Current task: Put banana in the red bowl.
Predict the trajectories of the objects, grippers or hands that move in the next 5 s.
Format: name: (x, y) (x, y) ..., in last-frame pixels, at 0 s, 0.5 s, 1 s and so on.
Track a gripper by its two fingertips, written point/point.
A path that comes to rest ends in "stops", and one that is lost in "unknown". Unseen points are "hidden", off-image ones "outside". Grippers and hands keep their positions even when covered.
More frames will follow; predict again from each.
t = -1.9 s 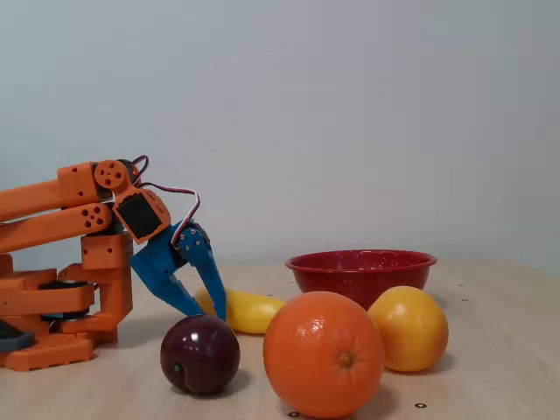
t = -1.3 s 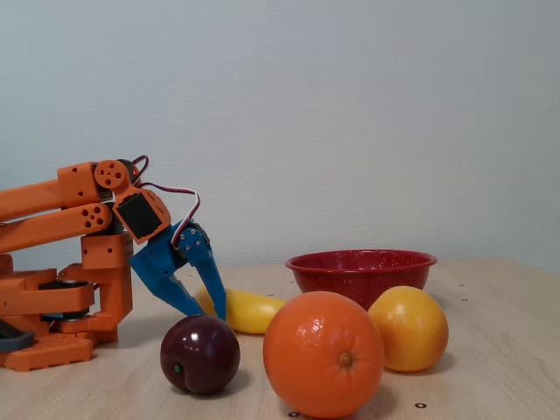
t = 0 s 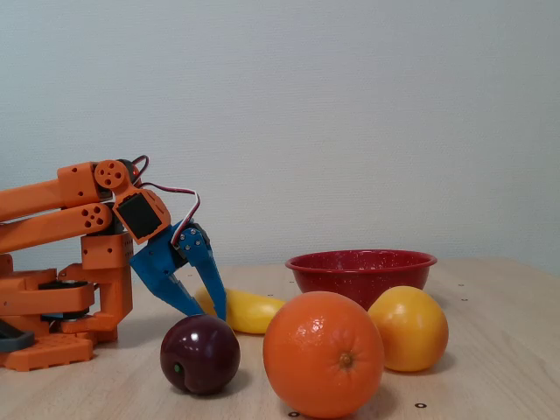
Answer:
gripper: (215, 338)/(215, 338) (215, 338)/(215, 338) (216, 340)/(229, 332) (215, 338)/(215, 338) (216, 331)/(216, 331) (205, 293)/(205, 293) (174, 296)/(174, 296) (183, 271)/(190, 269) (182, 271)/(212, 269) (185, 290)/(228, 291) (196, 299)/(244, 304)

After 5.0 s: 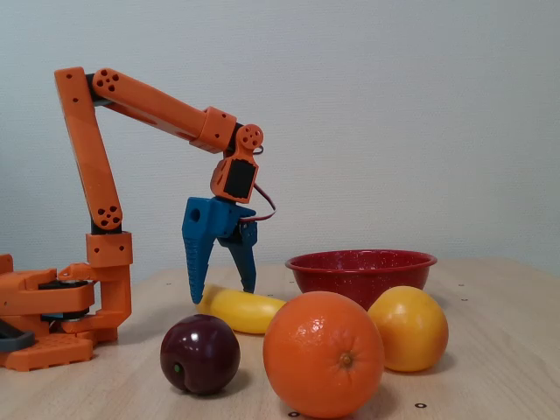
yellow banana: (257, 313) (257, 313) (257, 313) (257, 313) (257, 313) (257, 313) (257, 313) (251, 311) (244, 311) (237, 311) (240, 304)
gripper: (196, 299)/(244, 304) (197, 308)/(246, 314) (200, 319)/(249, 326) (205, 324)/(250, 329) (203, 328)/(246, 332) (188, 337)/(231, 343) (184, 334)/(224, 339) (175, 335)/(206, 339) (169, 336)/(192, 340) (168, 336)/(192, 340) (171, 329)/(197, 335)

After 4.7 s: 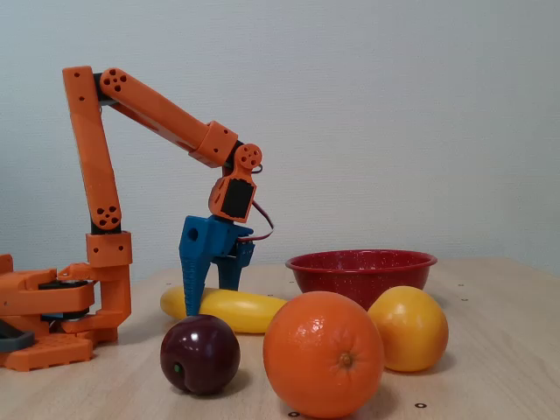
yellow banana: (235, 311) (244, 299) (254, 287) (270, 252) (290, 201) (309, 166) (337, 182) (365, 208) (375, 236) (363, 248) (349, 255)
gripper: (161, 335)/(186, 341) (172, 323)/(198, 329) (201, 304)/(228, 308) (221, 272)/(249, 273) (250, 231)/(277, 225) (284, 199)/(304, 188) (317, 215)/(334, 203) (348, 236)/(362, 222) (363, 256)/(374, 240) (356, 275)/(363, 261) (357, 276)/(370, 255)

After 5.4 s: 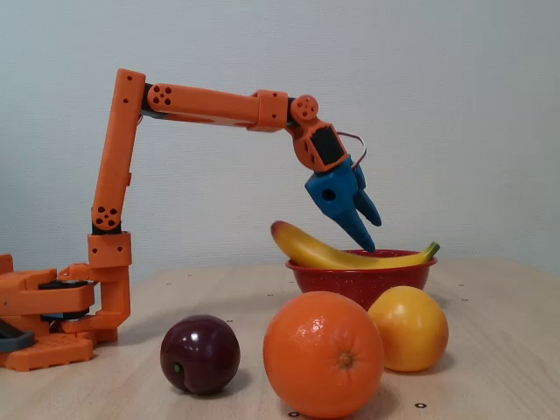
gripper: (371, 249)/(381, 227) (371, 242)/(371, 242) (373, 168)/(373, 168) (318, 198)/(318, 198) (271, 247)/(271, 247) (243, 299)/(243, 299) (235, 324)/(235, 324) (221, 341)/(221, 341) (217, 342)/(217, 342) (206, 348)/(206, 348) (206, 348)/(206, 348)

